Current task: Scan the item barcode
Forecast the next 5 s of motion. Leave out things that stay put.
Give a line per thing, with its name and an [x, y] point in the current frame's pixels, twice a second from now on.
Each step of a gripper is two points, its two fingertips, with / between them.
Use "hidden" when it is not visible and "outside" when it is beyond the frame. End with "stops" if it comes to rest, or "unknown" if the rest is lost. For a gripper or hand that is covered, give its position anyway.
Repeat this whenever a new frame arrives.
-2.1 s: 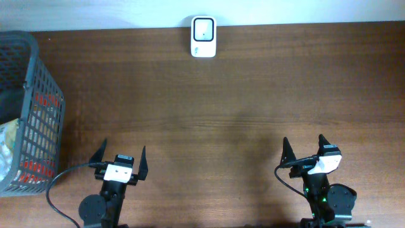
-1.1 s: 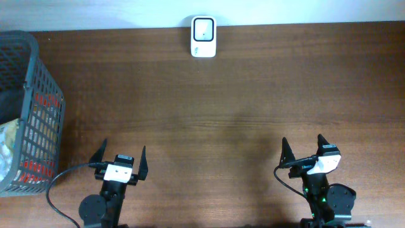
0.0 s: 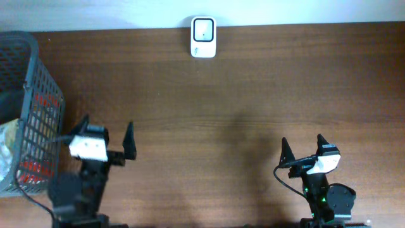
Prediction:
pale yellow snack bag: [8, 149] hidden [8, 149] [8, 148] [7, 147] [7, 145] [88, 127] [184, 121] stops
left gripper: [87, 115]/[131, 122] [103, 44]/[119, 48] outside [1, 127]/[15, 126] [2, 130]/[12, 132] [2, 131]/[9, 132] [86, 118]/[92, 120] [185, 113]/[192, 114] outside outside [1, 120]/[16, 125]

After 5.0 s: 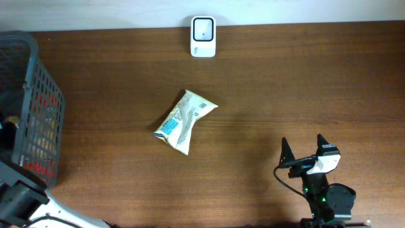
white tube with gold cap: [15, 144] [14, 97] [76, 91] [157, 125] stops
orange spaghetti packet: [40, 137] [40, 137] [40, 137] [40, 137] [40, 137] [40, 137] [25, 134] [1, 103] [52, 106] [111, 122] [135, 129]
left gripper: [1, 120]/[16, 125] [2, 73]/[7, 81] [68, 65]/[69, 78] [158, 100]/[159, 114] outside [9, 123]/[23, 127] [16, 120]/[27, 127] outside outside outside outside

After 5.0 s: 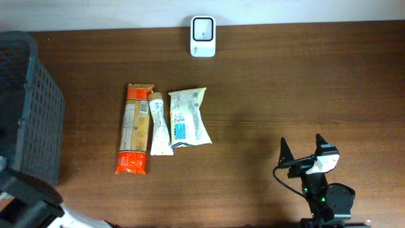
small teal tissue pack: [1, 167] hidden hidden hidden hidden hidden [239, 123] stops
left gripper: outside [0, 147]/[11, 148] [0, 144]/[6, 146] outside outside outside [139, 41]/[139, 66] [96, 40]/[102, 64] [79, 37]/[92, 60] stops
right gripper: [282, 137]/[318, 134] [282, 137]/[318, 134] [282, 137]/[318, 134] [282, 137]/[318, 134] [282, 137]/[318, 134] [282, 137]/[318, 134] [282, 137]/[318, 134] [282, 138]/[317, 134] [274, 137]/[305, 131] [242, 132]/[252, 118] [237, 129]/[244, 114]

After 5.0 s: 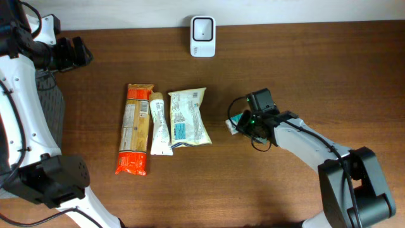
small teal tissue pack: [239, 123] [235, 121] [229, 100] [226, 74] [213, 65] [190, 35] [195, 27] [200, 31] [226, 58] [280, 102] [307, 112]
right gripper: [237, 129]/[244, 114] [239, 118]/[239, 111] [230, 104]/[231, 98] [227, 78]/[227, 74] [212, 67]/[214, 64] [189, 37]/[194, 33] [193, 29]/[199, 25] [199, 34]/[202, 29] [223, 60]/[228, 56] [277, 102]/[281, 98] [265, 108]/[267, 98]

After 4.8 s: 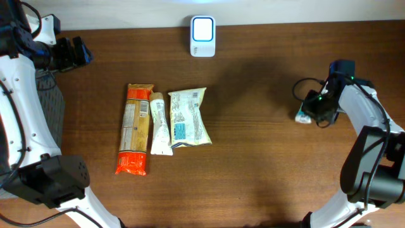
pale yellow snack bag: [188, 118] [188, 118] [191, 106] [191, 107] [192, 108] [192, 109] [211, 111] [244, 75] [245, 71] [231, 47] [216, 23]
right gripper: [304, 114]/[304, 106] [206, 98]/[211, 86] [193, 129]/[202, 124] [196, 119]/[203, 115] [200, 110]/[204, 106] [203, 101]/[204, 98] [221, 97]/[222, 93] [259, 64]/[259, 61] [258, 60]/[258, 57] [235, 38]/[237, 35] [211, 16]/[216, 14]

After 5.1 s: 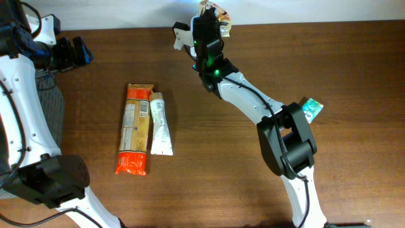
pale yellow snack bag: [213, 18] [212, 11] [219, 10] [213, 16] [305, 89] [301, 109] stops
right gripper: [206, 12]/[211, 10] [205, 5]/[210, 3] [212, 5]/[218, 3] [213, 10]/[219, 7] [311, 82]/[314, 78] [318, 93]/[326, 77] [251, 84]/[261, 66] [227, 90]/[235, 73] [203, 96]/[209, 81] [181, 105]/[186, 90] [160, 117]/[164, 101]

